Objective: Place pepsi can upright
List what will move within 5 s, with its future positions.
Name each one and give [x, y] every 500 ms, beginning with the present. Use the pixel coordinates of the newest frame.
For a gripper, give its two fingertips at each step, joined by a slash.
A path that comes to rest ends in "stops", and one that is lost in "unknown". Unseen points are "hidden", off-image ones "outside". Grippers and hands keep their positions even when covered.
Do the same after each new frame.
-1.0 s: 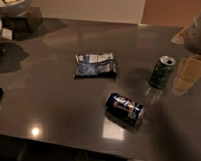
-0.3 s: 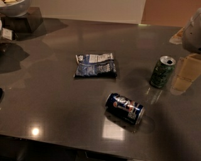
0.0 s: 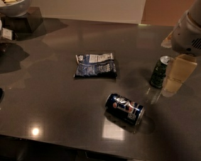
blue pepsi can: [125, 109] [125, 109] [125, 109] [125, 109] [125, 109] [125, 109] [125, 106] [126, 102] [128, 91] [128, 86] [127, 86]
robot gripper: [166, 95]/[163, 45] [150, 104]/[152, 55] [137, 111]/[143, 64] [125, 118]/[134, 72] [114, 125]/[124, 80] [112, 125]/[124, 84] [112, 119]/[124, 88] [114, 110]/[124, 91] [117, 97]/[125, 82] [117, 91]/[124, 77] [118, 91]/[124, 76]

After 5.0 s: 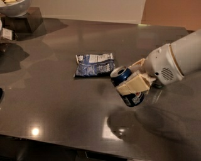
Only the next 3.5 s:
blue pepsi can: [127, 86] [124, 89] [123, 92] [124, 96] [123, 99] [123, 100] [124, 101] [126, 102]
robot gripper: [118, 91]/[124, 76] [117, 94]/[122, 78] [117, 98]/[122, 81] [118, 102]/[122, 84] [117, 106]/[122, 87] [117, 106]/[122, 88] [119, 116]/[125, 81] [122, 126]/[128, 75]

